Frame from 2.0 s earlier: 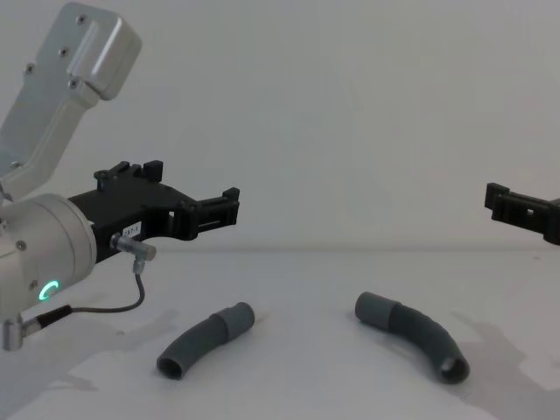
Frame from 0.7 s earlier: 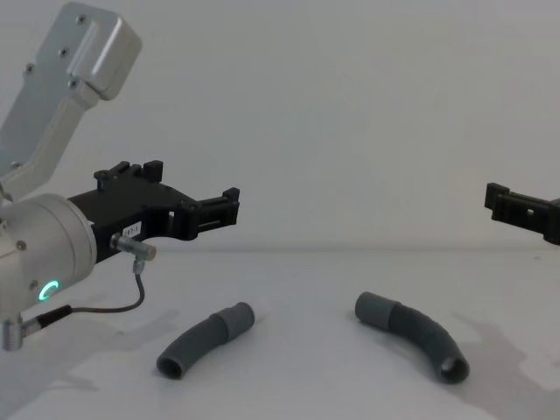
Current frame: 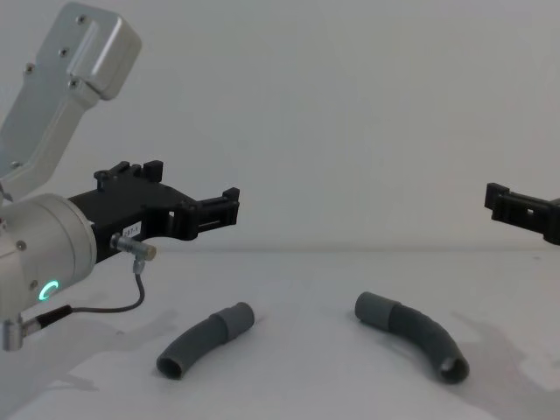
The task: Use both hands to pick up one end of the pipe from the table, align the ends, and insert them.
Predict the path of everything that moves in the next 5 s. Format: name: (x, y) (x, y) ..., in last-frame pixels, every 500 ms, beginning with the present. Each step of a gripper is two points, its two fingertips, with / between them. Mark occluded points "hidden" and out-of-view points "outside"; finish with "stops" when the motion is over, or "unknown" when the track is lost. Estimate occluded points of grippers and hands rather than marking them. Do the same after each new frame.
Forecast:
robot's left gripper: (159, 166)/(233, 194) (160, 166)/(233, 194) (172, 183)/(242, 214) (176, 228)/(240, 263) (167, 267)/(223, 307) (167, 280)/(221, 319) (171, 294)/(224, 332) (175, 307)/(230, 344) (179, 316)/(227, 347) (181, 321)/(224, 347) (183, 323)/(220, 347)

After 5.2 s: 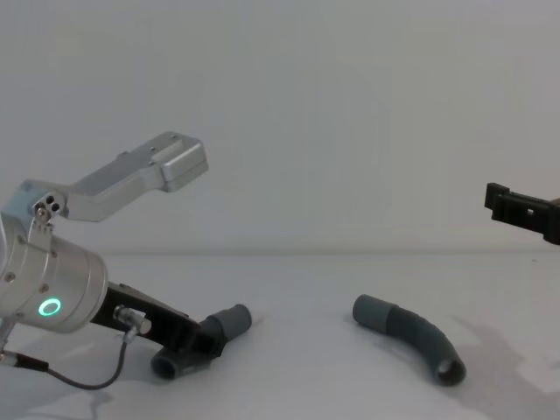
robot's left gripper: (184, 324)/(219, 346) (186, 327)/(216, 345) (188, 329)/(212, 344) stops
robot's right gripper: (490, 193)/outside (463, 203)/(536, 186) (438, 228)/(504, 211) (421, 257)/(484, 240) (404, 293)/(462, 269) (391, 318)/(448, 292) (382, 330)/(439, 304) (374, 341)/(430, 314) (368, 345)/(425, 320) (367, 348)/(425, 325) (378, 344)/(412, 330)

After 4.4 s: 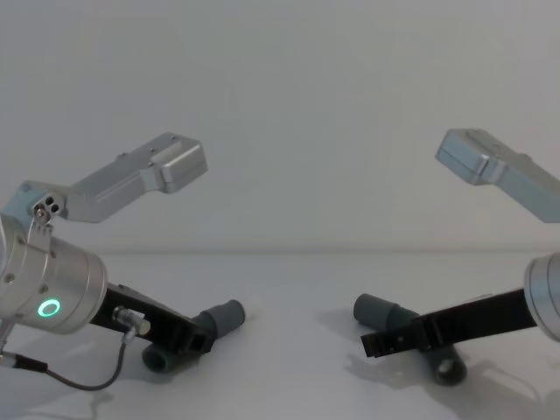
gray corrugated pipe with white connector: (199, 333) (199, 333) (199, 333) (202, 330) (217, 303) (231, 258) (230, 243) (240, 241) (246, 246) (248, 254) (251, 262)
gray corrugated pipe with gray socket: (413, 334) (405, 338) (399, 340) (400, 333) (402, 292) (409, 222) (435, 204) (452, 209) (462, 231) (473, 263) (480, 286)
robot's left gripper: (190, 330)/(209, 342) (190, 330)/(209, 342) (190, 330)/(209, 342) (192, 329)/(211, 341) (215, 297)/(233, 309) (226, 248)/(244, 262) (225, 237)/(240, 253) (239, 232)/(251, 250) (248, 240)/(257, 259) (243, 247)/(250, 267) (246, 255)/(252, 276)
robot's right gripper: (367, 348)/(425, 324) (376, 345)/(414, 329) (389, 340)/(405, 334) (388, 339)/(405, 333) (391, 292)/(406, 285) (396, 212)/(410, 205) (422, 198)/(432, 187) (441, 212)/(448, 199) (444, 224)/(450, 210) (460, 269)/(464, 252) (468, 292)/(470, 275)

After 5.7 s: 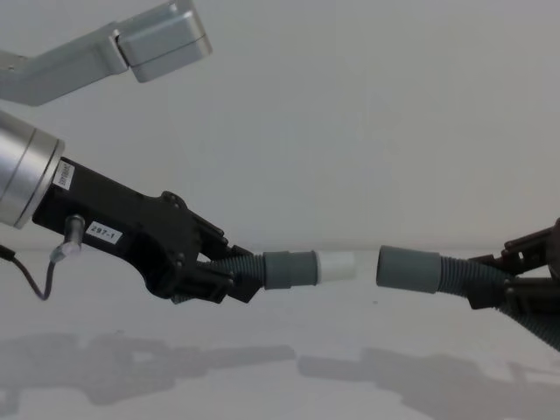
gray corrugated pipe with white connector: (257, 271) (257, 270) (257, 270) (260, 272) (264, 274) (268, 276) (271, 277) (273, 277) (276, 276) stops
gray corrugated pipe with gray socket: (480, 288) (479, 291) (477, 294) (474, 294) (471, 294) (470, 293) (469, 289) (469, 286) stops
robot's left gripper: (252, 265)/(257, 286) (255, 264)/(259, 285) (252, 263)/(256, 284) (256, 265)/(260, 286) (259, 268)/(263, 289) (263, 269)/(267, 289) (267, 267)/(272, 288) (266, 273)/(271, 293) (270, 270)/(275, 291) stops
robot's right gripper: (468, 293)/(470, 275) (469, 298)/(471, 280) (466, 300)/(468, 282) (460, 299)/(463, 282) (456, 299)/(459, 282) (456, 299)/(458, 282) (456, 296)/(458, 279) (455, 289)/(458, 272) (455, 291)/(457, 273) (454, 295)/(455, 277) (457, 296)/(457, 277)

